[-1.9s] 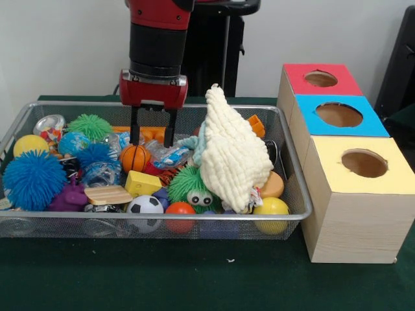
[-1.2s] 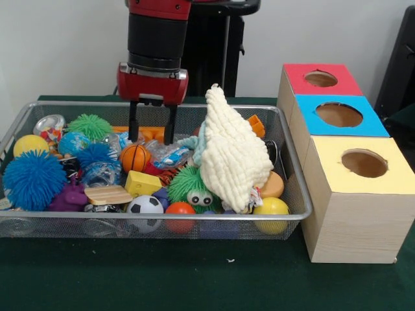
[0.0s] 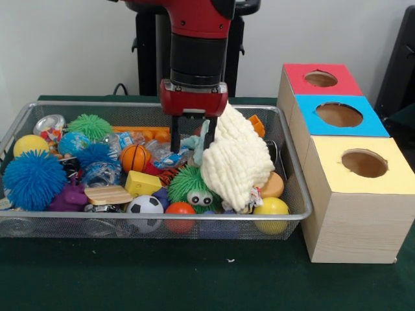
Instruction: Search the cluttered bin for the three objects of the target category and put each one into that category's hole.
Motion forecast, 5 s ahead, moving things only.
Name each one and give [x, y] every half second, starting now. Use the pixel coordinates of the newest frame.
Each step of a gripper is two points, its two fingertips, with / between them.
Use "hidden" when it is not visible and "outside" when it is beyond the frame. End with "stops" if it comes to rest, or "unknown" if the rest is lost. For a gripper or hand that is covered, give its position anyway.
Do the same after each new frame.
gripper: [200, 152]/[176, 151] [191, 155]/[168, 154] [185, 155]/[162, 154] [181, 156]/[157, 155] [169, 165]/[146, 163] [166, 168]/[142, 166] [163, 168]/[139, 167] [159, 172]/[135, 170] [174, 169]/[151, 167] [194, 168]/[171, 166] [200, 167]/[178, 166]

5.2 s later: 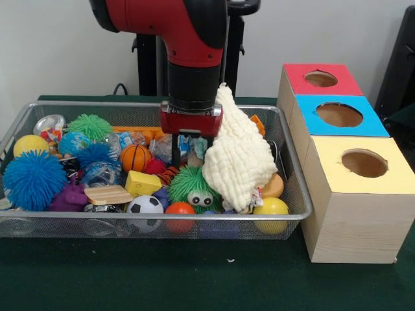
plush tiger toy: [171, 174] [170, 175] [169, 173] [165, 171] [162, 171] [163, 171] [166, 170] [173, 171] [180, 153] [187, 108] [205, 83]
multicoloured spiky caterpillar toy: [169, 165] [168, 165] [167, 164] [167, 163] [168, 163] [169, 162] [172, 160] [178, 162] [181, 146] [185, 108] [203, 85]
crushed clear plastic bottle: [173, 148] [171, 149] [169, 149] [164, 149] [161, 147] [163, 146] [165, 146] [169, 145] [171, 143] [172, 145] [171, 146]
gripper: [200, 168]/[177, 167] [195, 173]/[172, 172] [179, 175]/[157, 175] [166, 175]/[144, 174] [157, 179]/[135, 177] [162, 181]/[140, 179] [172, 179]/[151, 177] [171, 177]/[170, 177] [178, 165]/[177, 165] [184, 110]/[182, 110] [199, 83]/[198, 83]

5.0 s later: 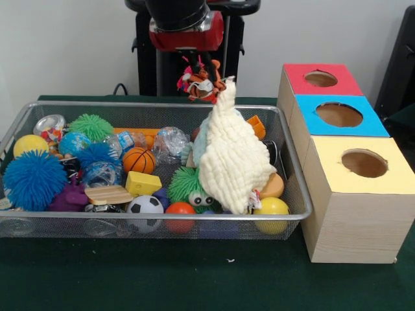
plush tiger toy: [205, 83] [244, 71] [247, 88] [219, 128] [210, 140] [202, 142] [203, 143] [201, 147] [200, 150] [203, 149] [223, 137]
multicoloured spiky caterpillar toy: [203, 85] [246, 76] [249, 90] [227, 119] [222, 121] [217, 122] [217, 123] [218, 125] [221, 126] stops
cream quilted cloth: [235, 155] [235, 157] [234, 158] [231, 163] [228, 166] [225, 167] [225, 167] [226, 168] stops
gripper: [201, 82]/[200, 82] [240, 70]/[239, 70] [247, 83]/[246, 83] [216, 127]/[215, 127] [216, 140]/[193, 140] [205, 144]/[182, 143] [206, 148]/[182, 147] [203, 153]/[179, 152] [190, 156]/[188, 156] [190, 158]/[188, 158] [210, 148]/[208, 148]

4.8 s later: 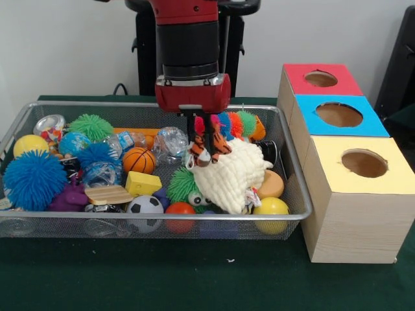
plush tiger toy: [209, 147] [243, 123] [285, 90] [317, 59] [331, 40] [329, 40] [318, 55] [313, 68] [320, 72] [334, 67] [343, 63]
gripper: [197, 155]/[195, 155] [229, 135]/[227, 135] [278, 97]/[276, 97] [304, 72]/[302, 72] [322, 47]/[320, 47] [318, 48]/[316, 48] [308, 61]/[306, 61] [301, 77]/[299, 77] [309, 80]/[307, 79] [323, 74]/[321, 74] [335, 70]/[333, 69]

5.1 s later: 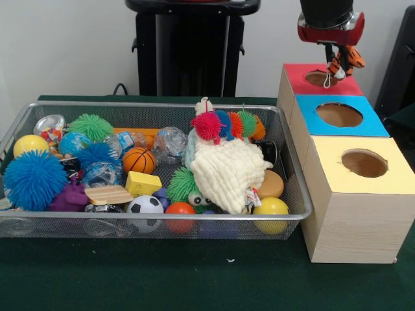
plush tiger toy: [345, 63] [337, 58] [326, 57] [325, 58] [323, 67] [325, 72] [327, 75] [324, 77] hidden hidden hidden
gripper: [334, 69]/[332, 69] [327, 64]/[325, 64] [316, 62]/[314, 61] [316, 62]/[314, 62] [315, 71]/[314, 71] [316, 77]/[312, 76] [329, 79]/[310, 76] [330, 79]/[311, 76] [342, 55]/[321, 53] [343, 31]/[322, 31] [311, 47]/[289, 47]

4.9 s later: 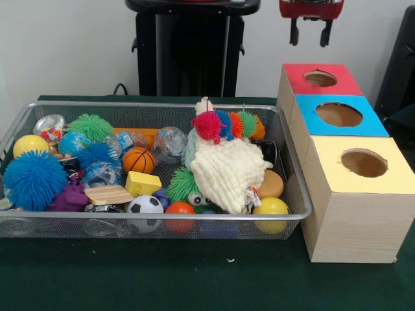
gripper: [315, 45]/[293, 45] [285, 58]/[263, 57] [228, 74]/[204, 71] [151, 80]/[127, 74] [99, 79]/[75, 73] [65, 93]/[39, 86] [76, 127]/[51, 123] [83, 132]/[61, 128] [75, 121]/[53, 118] [57, 115]/[36, 111] [72, 127]/[51, 124]

